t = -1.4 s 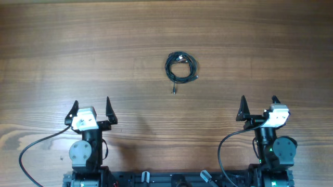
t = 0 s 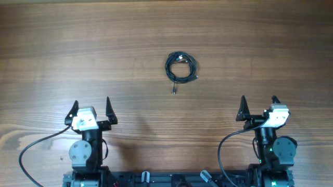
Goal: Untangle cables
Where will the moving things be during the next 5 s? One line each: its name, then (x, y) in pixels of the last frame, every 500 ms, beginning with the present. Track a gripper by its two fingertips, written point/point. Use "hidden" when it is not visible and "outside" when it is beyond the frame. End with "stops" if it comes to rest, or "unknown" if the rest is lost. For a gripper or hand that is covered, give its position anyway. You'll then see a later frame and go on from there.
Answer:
robot's left gripper: (78, 101)/(107, 98) (79, 101)/(108, 98) (86, 98)/(115, 98) (81, 105)/(111, 104) (60, 99)/(97, 99) (63, 60)/(99, 59) (59, 57)/(96, 55) (58, 50)/(96, 49) (58, 49)/(96, 51) (67, 51)/(102, 55) (80, 47)/(113, 52)
robot's right gripper: (244, 96)/(272, 96) (244, 96)/(272, 96) (244, 96)/(272, 96) (244, 96)/(272, 96) (244, 96)/(272, 96) (244, 96)/(272, 96) (244, 96)/(272, 96) (244, 95)/(271, 96) (254, 99)/(284, 96) (263, 76)/(300, 72) (265, 50)/(285, 44)

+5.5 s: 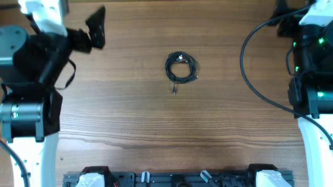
robot's left gripper: outside/(102, 5) (79, 10)/(114, 17) (83, 39)/(116, 44) (82, 41)/(115, 44) (105, 49)/(132, 50) (132, 63)/(156, 66) (138, 62)/(161, 66) (144, 60)/(165, 65) (156, 56)/(173, 63) (167, 63)/(180, 70) (173, 65)/(180, 69)
robot's right gripper: outside (283, 6)/(324, 9) (269, 28)/(304, 31) (269, 49)/(304, 54) (246, 53)/(273, 58) (228, 64)/(251, 66) (221, 71)/(243, 73) (229, 60)/(254, 62) (225, 63)/(249, 66) stops

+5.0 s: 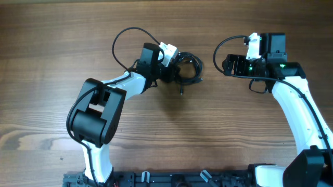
black cable bundle: (187, 69) (189, 70) (176, 58) (174, 62) (173, 63) (167, 64) (167, 67) (168, 69) (182, 64) (185, 62) (180, 68)
robot's left gripper: (173, 65)/(180, 69) (177, 67)/(177, 67) (179, 46)/(179, 46) (175, 35)/(175, 35) (169, 30)/(169, 30) (167, 30)/(167, 30) (166, 27)/(166, 27) (165, 23)/(165, 23) (143, 25)/(143, 25) (78, 18)/(78, 18) (37, 24)/(38, 24)
robot's right gripper: (224, 64)/(247, 66) (224, 64)/(247, 67) (220, 66)/(242, 69) (210, 64)/(229, 62) (182, 78)/(197, 71) (172, 82)/(186, 72) (173, 77)/(186, 66) (179, 73)/(180, 73) (205, 67)/(205, 67) (273, 73)/(274, 73) (301, 86)/(301, 86)

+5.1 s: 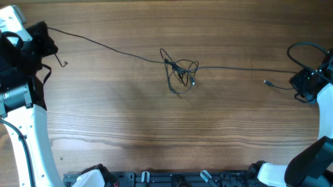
black cable bundle: (179, 69) (173, 82) (171, 85) (171, 85) (171, 85) (171, 85) (171, 84) (171, 82) (169, 77) (166, 72) (162, 68)
robot's left gripper: (43, 24)/(43, 24) (102, 27)/(106, 27) (143, 49)/(160, 52) (161, 67)/(173, 72) (163, 73)/(173, 79) (165, 77)/(172, 82) (169, 79)/(171, 81) (171, 80)/(171, 80) (168, 71)/(168, 71) (161, 62)/(161, 62) (153, 50)/(153, 50)
robot's right gripper: (299, 85)/(299, 85) (256, 61)/(256, 61) (251, 60)/(251, 60) (250, 64)/(250, 64) (248, 64)/(248, 64) (248, 64)/(248, 64) (248, 64)/(248, 64) (248, 64)/(248, 64) (248, 63)/(248, 63) (249, 64)/(249, 64) (246, 69)/(246, 69)

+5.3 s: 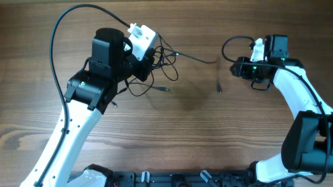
black cable bundle: (160, 66) (163, 66) (163, 66) (161, 65) (162, 64) (156, 64) (170, 70) (214, 82) (204, 79) (197, 73) (192, 70)
robot's left gripper: (154, 51)/(154, 51) (164, 50)/(164, 50) (167, 48)/(167, 48) (157, 45)/(157, 45) (163, 48)/(163, 48) (156, 44)/(156, 45) (126, 42)/(126, 42) (126, 44)/(130, 45) (148, 52)/(157, 58) (175, 63)/(184, 71) (185, 66)/(192, 74)
robot's right gripper: (230, 68)/(242, 72) (207, 64)/(217, 63) (174, 72)/(184, 65) (171, 72)/(179, 63) (172, 68)/(177, 61) (171, 59)/(171, 59) (227, 60)/(227, 60) (257, 54)/(257, 54) (222, 51)/(222, 51) (214, 40)/(214, 40) (214, 41)/(214, 41)

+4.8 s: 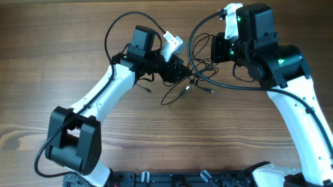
black cable bundle: (192, 70) (192, 68) (190, 64) (182, 61) (174, 58) (167, 57) (163, 65) (165, 64) (167, 63) (168, 60) (168, 58)
robot's left gripper: (184, 63)/(192, 73) (194, 77)/(198, 83) (189, 72)/(189, 72) (171, 52)/(171, 52) (154, 48)/(154, 48) (138, 46)/(138, 46) (151, 50)/(151, 50) (162, 45)/(162, 46) (162, 43)/(162, 43) (163, 36)/(163, 36) (164, 35)/(164, 35)
robot's right gripper: (214, 41)/(214, 41) (214, 40)/(214, 40) (219, 39)/(219, 39) (221, 44)/(221, 44) (239, 44)/(239, 44) (238, 45)/(248, 47) (213, 44)/(235, 43) (186, 52)/(196, 48) (178, 56)/(185, 51) (179, 55)/(182, 53) (179, 52)/(180, 51)

